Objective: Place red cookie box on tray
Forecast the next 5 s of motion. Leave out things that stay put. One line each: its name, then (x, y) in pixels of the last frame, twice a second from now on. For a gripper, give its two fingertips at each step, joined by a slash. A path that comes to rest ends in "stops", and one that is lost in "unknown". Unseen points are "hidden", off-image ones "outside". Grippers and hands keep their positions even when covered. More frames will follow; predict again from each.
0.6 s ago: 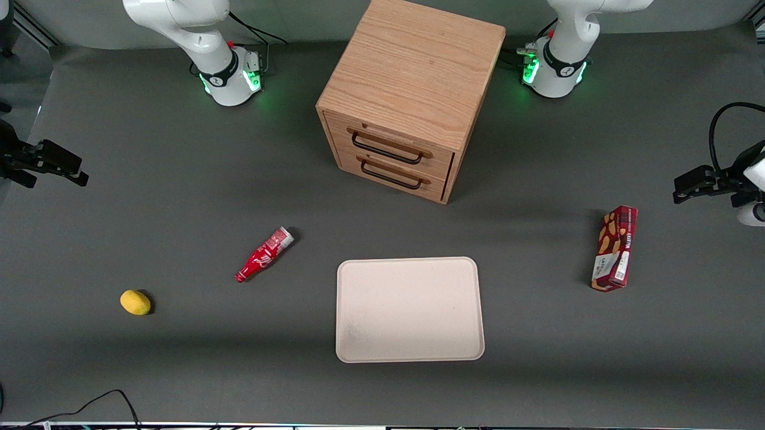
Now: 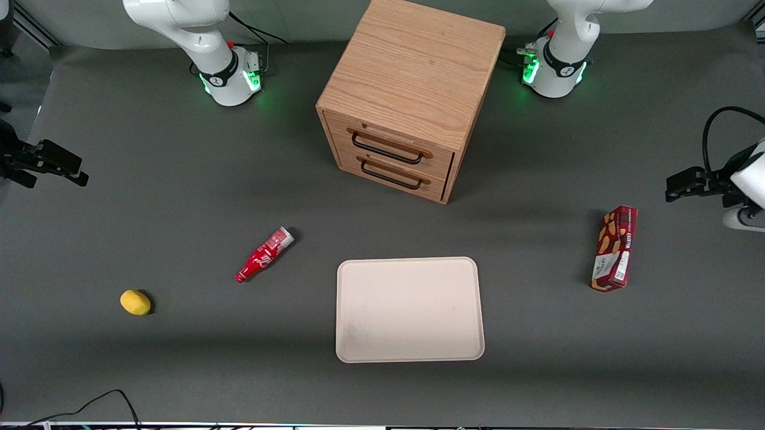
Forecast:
red cookie box: (614, 248) (614, 248) (614, 248) (614, 248) (614, 248) (614, 248) (612, 248) (628, 238) (645, 227) (677, 200) (575, 223)
gripper: (669, 197)/(722, 202) (639, 218)/(686, 223) (611, 237)/(650, 244) (607, 248)/(643, 257) (605, 252)/(640, 261) (605, 253)/(632, 261) (615, 257)/(618, 257) (616, 257)/(618, 258) (646, 240)/(649, 241) (685, 211)/(688, 212) (573, 237)/(576, 238)

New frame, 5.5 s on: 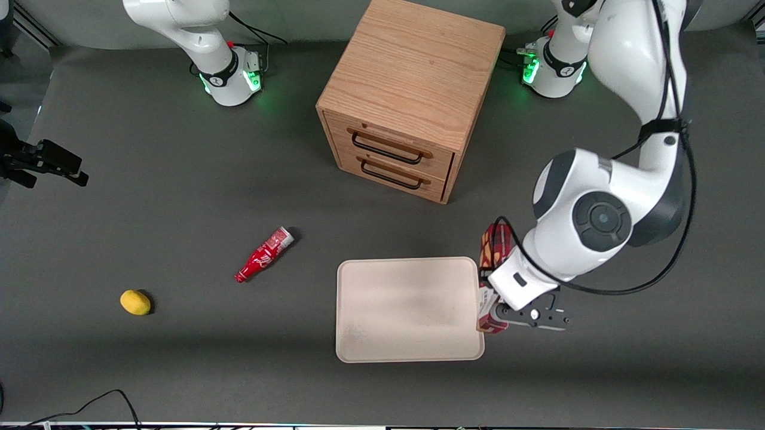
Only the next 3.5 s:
red cookie box: (495, 277) (470, 300) (464, 309) stops
gripper: (496, 290)/(499, 290) (467, 313)/(469, 314) (466, 320)/(468, 320) (461, 324)/(475, 325) (457, 317)/(493, 321) (520, 286)/(565, 291) (621, 232)/(674, 236) (671, 189)/(722, 196)

